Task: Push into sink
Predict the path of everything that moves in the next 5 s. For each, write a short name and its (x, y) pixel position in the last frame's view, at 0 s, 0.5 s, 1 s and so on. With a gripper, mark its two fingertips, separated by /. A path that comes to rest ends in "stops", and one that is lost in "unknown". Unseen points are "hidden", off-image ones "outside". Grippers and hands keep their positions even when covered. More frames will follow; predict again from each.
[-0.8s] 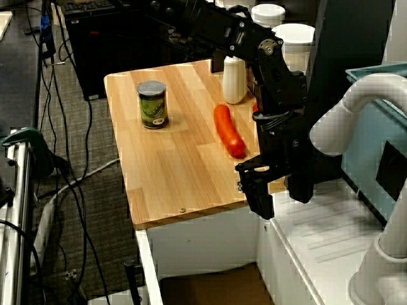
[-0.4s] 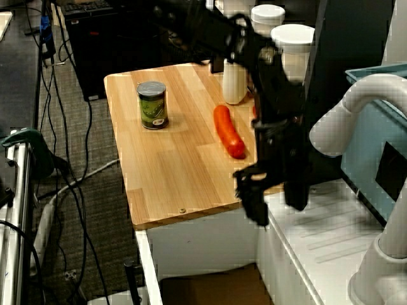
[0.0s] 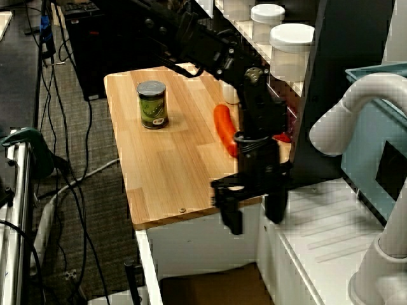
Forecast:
black robot gripper: (236, 233)/(274, 222) (217, 215)/(257, 207) (187, 197)/(231, 193) (150, 179)/(198, 177) (148, 152)/(193, 147) (152, 122)/(194, 118) (155, 93)/(195, 90) (157, 64)/(195, 62) (153, 39)/(189, 36) (144, 43)/(180, 41) (137, 56)/(172, 55)

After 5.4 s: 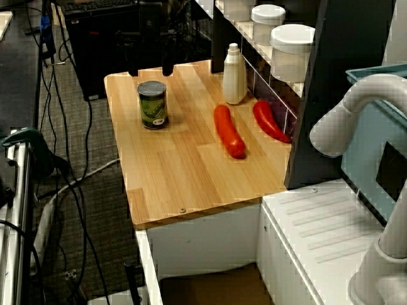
green can: (153, 105) (153, 119) (157, 133) (169, 149) (182, 165) (220, 227) (229, 303) (255, 301) (261, 301) stops
black robot gripper: (134, 76)/(167, 76) (136, 112)/(169, 107) (139, 145)/(170, 133) (148, 164)/(175, 150) (158, 178)/(186, 164) (191, 225)/(220, 208) (203, 272)/(234, 257) stops

